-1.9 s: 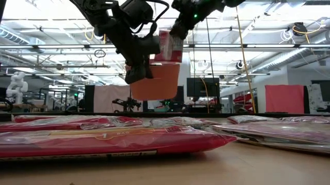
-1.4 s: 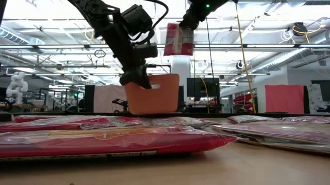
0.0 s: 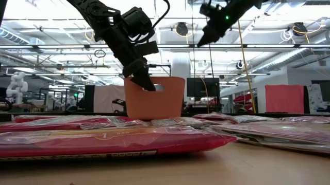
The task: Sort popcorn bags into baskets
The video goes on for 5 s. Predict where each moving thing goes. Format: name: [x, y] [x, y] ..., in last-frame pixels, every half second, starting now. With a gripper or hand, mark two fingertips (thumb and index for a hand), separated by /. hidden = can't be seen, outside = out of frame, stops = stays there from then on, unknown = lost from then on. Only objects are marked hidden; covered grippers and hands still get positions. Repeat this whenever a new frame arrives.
red popcorn bag: [214, 118] [214, 118] [214, 118] [214, 118] [214, 117] [208, 108] [208, 98] [214, 92] [214, 91] [200, 65] [178, 49]
robot's left gripper: [155, 90]/[155, 92] [155, 86]/[156, 90] [155, 85]/[157, 89] [154, 81]/[154, 90] [155, 77]/[155, 86] [129, 72]/[132, 76] [159, 37]/[164, 38] [187, 49]/[195, 49] [203, 74]/[207, 75] [198, 51]/[198, 51] [171, 23]/[171, 22]
robot's right gripper: [197, 46]/[197, 46] [202, 70]/[202, 70] [211, 100]/[212, 99] [212, 120]/[214, 115] [213, 120]/[214, 120] [206, 101]/[206, 101] [211, 70]/[211, 70] [214, 66]/[214, 66] [213, 65]/[213, 65] [212, 36]/[212, 36] [207, 17]/[209, 24]

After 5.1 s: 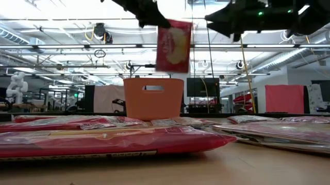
red popcorn bag: [174, 46] [174, 46] [173, 43] [177, 41] [177, 27] [178, 18] [174, 20] [161, 22] [155, 63] [155, 72] [156, 81]
robot's left gripper: [170, 26]/[170, 26] [171, 24]/[171, 24] [171, 23]/[171, 23] [153, 37]/[158, 36] [166, 40]/[169, 35] [170, 31]/[172, 29] [166, 29]/[167, 29] [150, 31]/[151, 31] [143, 67]/[143, 68] [139, 81]/[139, 81] [136, 87]/[136, 87]
robot's right gripper: [204, 18]/[206, 25] [180, 30]/[184, 37] [171, 32]/[171, 33] [175, 31]/[176, 32] [178, 16]/[178, 17] [180, 6]/[180, 8] [180, 7]/[181, 11] [187, 29]/[191, 34] [189, 41]/[193, 45] [192, 44]/[195, 48] [192, 44]/[195, 48]

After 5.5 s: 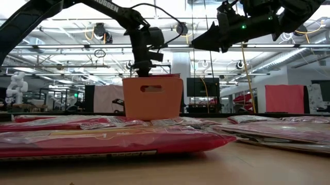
red popcorn bag: [156, 89] [155, 94] [155, 98] hidden hidden hidden hidden hidden hidden hidden hidden
hand on the left: outside outside outside outside outside outside [3, 18]/[21, 27] [23, 23]/[48, 34] outside outside outside
robot's left gripper: [147, 86]/[147, 87] [144, 87]/[143, 87] [142, 88]/[142, 89] [144, 87]/[144, 88] [162, 86]/[162, 86] [171, 94]/[171, 95] [156, 100]/[156, 101] [171, 98]/[171, 99] [162, 101]/[162, 102] [159, 107]/[159, 108] [158, 114]/[157, 114]

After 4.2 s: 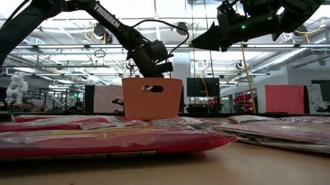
robot's left gripper: [168, 101]/[167, 101] [159, 111]/[158, 111] [158, 110]/[158, 111] [151, 77]/[151, 77] [126, 65]/[126, 65] [120, 85]/[121, 85] [129, 91]/[129, 91] [128, 96]/[129, 97] [132, 90]/[132, 90] [134, 84]/[134, 83] [135, 78]/[135, 77]
robot's right gripper: [192, 42]/[194, 46] [192, 43]/[194, 47] [192, 44]/[194, 47] [194, 50]/[196, 54] [195, 48]/[195, 52] [191, 59]/[192, 62] [196, 62]/[196, 64] [201, 68]/[202, 70] [246, 90]/[244, 92] [262, 97]/[255, 96] [252, 123]/[245, 116]

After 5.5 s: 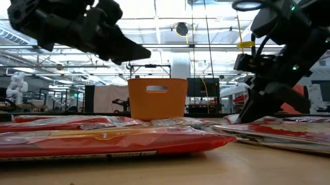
red popcorn bag: [252, 120] [241, 112] [237, 97] [233, 89] [226, 77] [181, 53] [156, 24] [153, 17] [156, 19] [159, 23] [162, 27]
robot's left gripper: [152, 56]/[151, 54] [193, 76]/[195, 77] [214, 77]/[221, 87] [216, 90]/[217, 92] [214, 81]/[214, 81] [170, 50]/[170, 50] [138, 20]/[138, 19] [139, 14]/[139, 13] [139, 7]/[138, 6] [139, 8]/[139, 7] [138, 41]/[143, 33]
robot's right gripper: [243, 126]/[243, 125] [224, 104]/[224, 104] [222, 70]/[222, 70] [220, 56]/[220, 56] [216, 30]/[216, 37] [223, 21]/[221, 31] [205, 13]/[206, 23] [172, 3]/[174, 13] outside/[168, 3] [159, 6]/[159, 7] [167, 29]/[167, 29]

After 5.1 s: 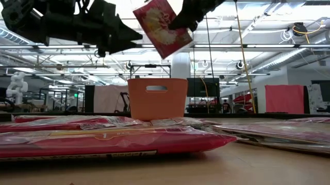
red popcorn bag: [162, 27] [163, 28] [163, 30] [165, 46] [164, 58] [164, 65] [164, 69] [163, 74] [162, 78] [159, 97] [159, 99]
robot's left gripper: [138, 45]/[143, 37] [137, 53]/[140, 46] [136, 54]/[139, 47] [135, 56]/[138, 51] [130, 62]/[133, 58] [127, 63]/[131, 60] [122, 73]/[127, 72] [122, 79]/[127, 79] stops
robot's right gripper: [169, 27]/[169, 27] [173, 12]/[173, 12] [171, 26]/[171, 26] [172, 45]/[172, 45] [171, 58]/[171, 59] [171, 65]/[171, 65] [167, 63]/[167, 63] [167, 74]/[167, 74] [169, 77]/[169, 78] [169, 87]/[168, 88] [167, 89]/[167, 89]

